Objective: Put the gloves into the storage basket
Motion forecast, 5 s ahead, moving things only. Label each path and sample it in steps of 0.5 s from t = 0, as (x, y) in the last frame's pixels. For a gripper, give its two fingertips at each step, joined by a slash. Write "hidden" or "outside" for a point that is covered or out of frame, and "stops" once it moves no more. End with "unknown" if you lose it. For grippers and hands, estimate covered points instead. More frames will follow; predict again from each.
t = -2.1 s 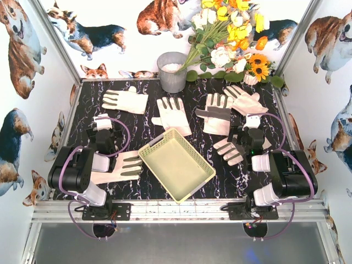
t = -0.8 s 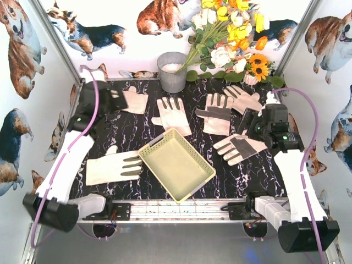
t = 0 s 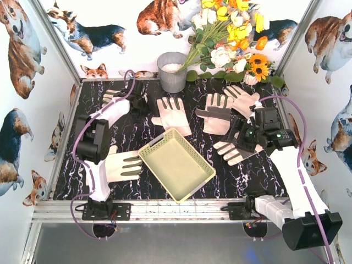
white and grey work glove: (173, 116) (173, 116) (166, 114) (159, 112) (159, 114) (160, 116) (164, 116) (164, 116) (164, 116) (164, 116) (168, 116)
robot's left gripper: (145, 121)/(157, 116) (150, 121)/(154, 119) (154, 120)/(154, 120) (144, 103)/(144, 103) (136, 92)/(136, 92) (169, 110)/(169, 110) (177, 109)/(183, 106) (145, 102)/(156, 95) (144, 115)/(152, 110) (148, 117)/(155, 113) (152, 118)/(155, 116)
robot's right gripper: (222, 139)/(234, 145) (221, 137)/(233, 144) (219, 135)/(230, 142) (216, 132)/(227, 139) (208, 120)/(220, 127) (207, 123)/(219, 131) (207, 123)/(218, 132) (191, 118)/(203, 126) (175, 108)/(184, 115) (174, 108)/(180, 113) (183, 112)/(183, 112)

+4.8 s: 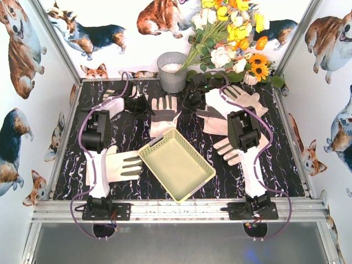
white and grey work glove: (164, 116) (173, 115) (180, 115) (181, 115) stops
robot's left gripper: (150, 118)/(154, 115) (158, 117)/(160, 116) (171, 117)/(172, 116) (171, 118)/(177, 115) (162, 103)/(173, 99) (149, 109)/(162, 106) (143, 108)/(157, 105) (139, 114)/(153, 111) stops
robot's right gripper: (178, 112)/(180, 112) (190, 113)/(191, 113) (198, 117)/(198, 117) (199, 109)/(204, 112) (208, 110)/(218, 115) (224, 120)/(237, 126) (225, 120)/(239, 125) (224, 116)/(237, 121) (224, 120)/(237, 124) (227, 122)/(232, 124) (230, 129)/(230, 129)

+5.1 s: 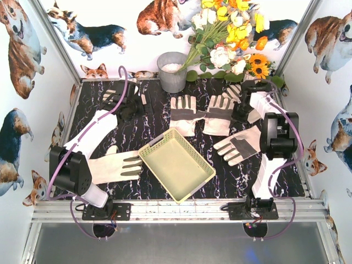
white and grey work glove: (218, 115) (220, 115) (220, 120) (220, 121) (219, 121) (219, 121) (218, 123) (220, 124) (226, 118) (215, 101) (203, 92)
robot's left gripper: (140, 115)/(155, 112) (149, 111)/(164, 108) (159, 111)/(173, 109) (162, 111)/(176, 109) (160, 113)/(174, 112) (158, 115)/(172, 113) (157, 116)/(171, 114) (160, 116)/(174, 114) (165, 111)/(178, 108) (170, 101)/(179, 98) (181, 99)/(186, 97)
robot's right gripper: (230, 127)/(230, 127) (230, 120)/(230, 120) (233, 125)/(233, 125) (229, 125)/(235, 128) (225, 120)/(236, 124) (223, 119)/(233, 123) (229, 123)/(229, 123) (233, 122)/(233, 122) (234, 113)/(234, 113) (225, 98)/(225, 98) (212, 90)/(212, 90)

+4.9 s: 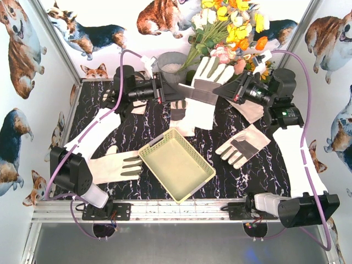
white and grey work glove: (203, 92) (201, 91) (199, 89) (199, 87) (193, 98) (181, 104) (178, 112) (177, 115) (176, 117) (182, 119) (199, 117)
robot's left gripper: (180, 99)/(185, 97) (185, 101)/(188, 99) (185, 100)/(187, 98) (187, 101)/(189, 99) (185, 100)/(187, 100) (181, 102)/(181, 102) (178, 108)/(178, 108) (180, 119)/(180, 119) (178, 117)/(178, 117) (181, 122)/(181, 122) (178, 114)/(191, 126)
robot's right gripper: (214, 91)/(214, 91) (207, 89)/(207, 89) (207, 87)/(207, 87) (206, 84)/(206, 84) (205, 94)/(205, 94) (205, 100)/(208, 103) (190, 95)/(197, 105) (178, 96)/(186, 113) (177, 105)/(184, 119) (178, 113)/(183, 121) (185, 119)/(186, 119)

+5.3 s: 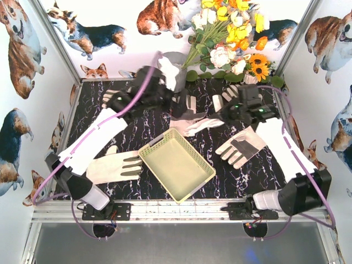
white and grey work glove: (210, 117) (208, 111) (203, 110) (203, 113) (204, 119) (203, 118) (203, 116) (202, 116) (199, 110) (195, 106) (193, 103)
robot's left gripper: (170, 100)/(188, 110) (171, 107)/(185, 106) (193, 105)/(194, 103) (195, 102)/(195, 101) (189, 106)/(191, 104) (199, 120)/(197, 117) (199, 114)/(197, 112) (198, 109)/(198, 109) (197, 108)/(197, 108) (193, 102)/(193, 102) (188, 101)/(188, 101)
robot's right gripper: (208, 118)/(209, 118) (205, 110)/(205, 110) (204, 106)/(204, 106) (205, 111)/(205, 111) (205, 116)/(205, 116) (205, 116)/(205, 116) (205, 117)/(205, 116) (204, 118)/(204, 118) (203, 114)/(203, 113) (203, 117)/(202, 117) (202, 113)/(202, 113)

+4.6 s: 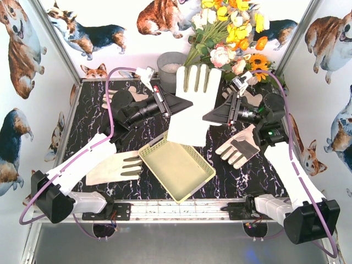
white and grey work glove: (194, 105) (193, 102) (194, 100) (190, 102) (187, 106) (185, 109) (183, 113) (183, 115) (184, 115) (180, 116) (180, 116)
robot's left gripper: (193, 102)/(193, 102) (185, 99)/(185, 99) (185, 102)/(185, 102) (182, 105)/(182, 105) (180, 102)/(180, 102) (178, 111)/(178, 111) (176, 112)/(176, 112) (175, 116)/(175, 116) (174, 116)/(174, 116) (169, 114)/(174, 112) (161, 109)/(169, 106)
robot's right gripper: (203, 117)/(202, 118) (204, 110)/(204, 110) (205, 109)/(205, 109) (200, 110)/(200, 110) (197, 108)/(197, 108) (195, 116)/(195, 116) (193, 117)/(193, 117) (192, 120)/(192, 120) (199, 117)/(203, 119) (207, 116)/(215, 120) (191, 119)/(197, 126)

